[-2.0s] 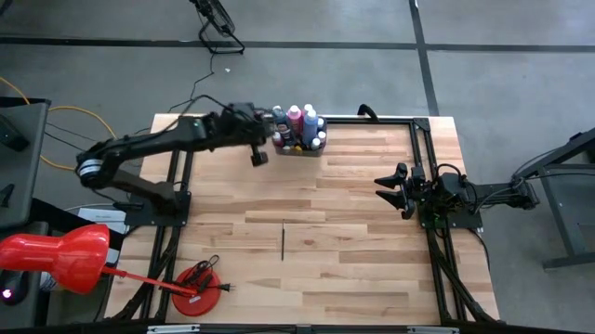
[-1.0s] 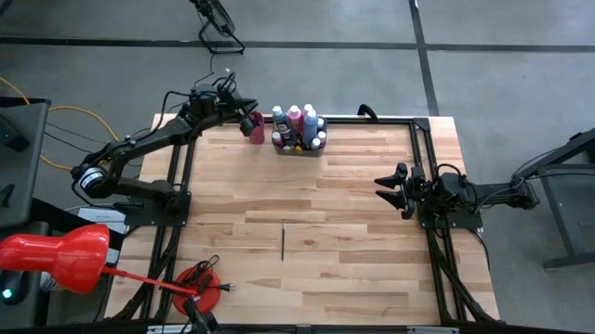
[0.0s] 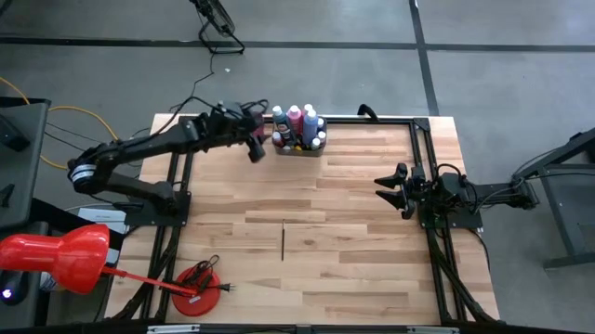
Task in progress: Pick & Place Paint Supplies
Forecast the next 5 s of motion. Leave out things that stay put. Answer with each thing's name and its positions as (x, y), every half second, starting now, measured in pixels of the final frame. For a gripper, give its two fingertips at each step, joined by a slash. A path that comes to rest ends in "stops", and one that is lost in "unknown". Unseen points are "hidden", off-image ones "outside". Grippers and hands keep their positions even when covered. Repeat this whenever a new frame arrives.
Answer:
robot's left gripper: (265, 124)/(270, 135) (262, 168)/(269, 177) (276, 193)/(285, 199) (284, 200)/(293, 203) (283, 212)/(292, 216) (276, 214)/(286, 220) (279, 217)/(288, 222) (277, 220)/(288, 223) (276, 221)/(286, 222) (276, 223)/(281, 224) (278, 226)/(279, 226)

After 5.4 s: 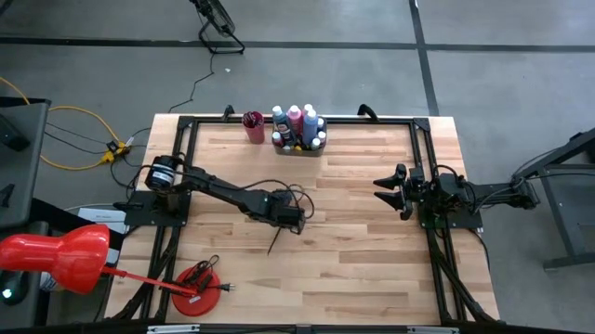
thin black paintbrush: (276, 236) hidden hidden hidden (254, 118) (253, 123) stops
robot's left gripper: (284, 218)/(284, 218) (290, 186)/(290, 186) (282, 135)/(282, 135) (267, 106)/(267, 106) (253, 102)/(253, 102) (249, 105)/(252, 109) (259, 111)/(262, 124) (251, 163)/(249, 178) (238, 186)/(235, 201) (236, 181)/(235, 195) (236, 179)/(236, 194)

